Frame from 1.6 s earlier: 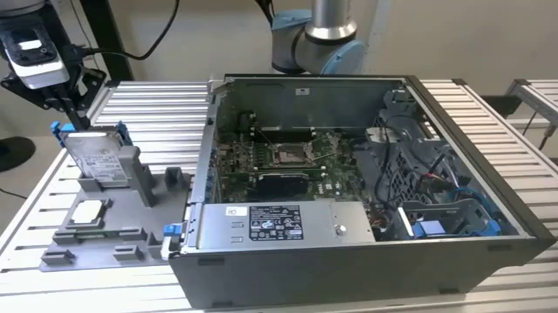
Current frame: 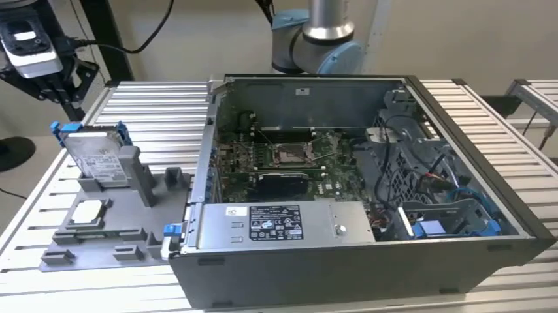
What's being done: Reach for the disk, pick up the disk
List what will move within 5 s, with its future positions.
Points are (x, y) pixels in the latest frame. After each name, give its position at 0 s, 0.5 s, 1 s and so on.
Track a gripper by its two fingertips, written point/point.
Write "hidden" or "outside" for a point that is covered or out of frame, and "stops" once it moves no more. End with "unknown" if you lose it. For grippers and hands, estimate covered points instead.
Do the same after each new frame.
gripper: (78, 117)/(78, 117) (67, 118)/(67, 118) (63, 118)/(63, 118) stops

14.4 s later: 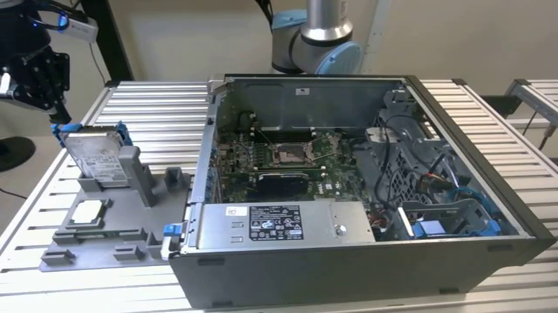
gripper: (64, 121)/(64, 121) (67, 122)/(67, 122) (68, 122)/(68, 122) (77, 99)/(51, 133) (77, 99)/(51, 133) (78, 99)/(51, 133) (78, 99)/(52, 132) (80, 97)/(55, 129) (83, 98)/(59, 130) (84, 101)/(61, 133) (84, 101)/(61, 134)

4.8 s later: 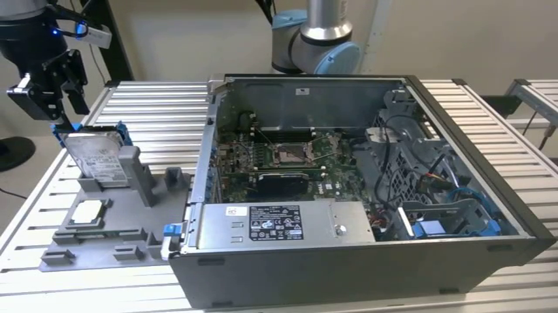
gripper: (84, 101)/(61, 134) (84, 101)/(61, 134) (84, 102)/(62, 135) (85, 103)/(62, 136) (85, 104)/(63, 137) (86, 106)/(64, 138) (87, 107)/(65, 139) (88, 108)/(66, 141) (88, 110)/(67, 143) stops

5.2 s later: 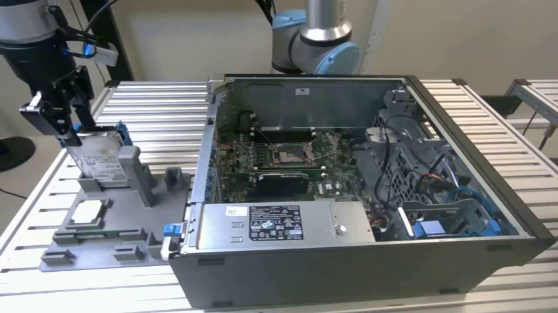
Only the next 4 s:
gripper: (90, 114)/(69, 147) (92, 117)/(72, 150) (92, 121)/(72, 154) (93, 125)/(73, 158) (94, 129)/(76, 161) (96, 131)/(79, 164) stops

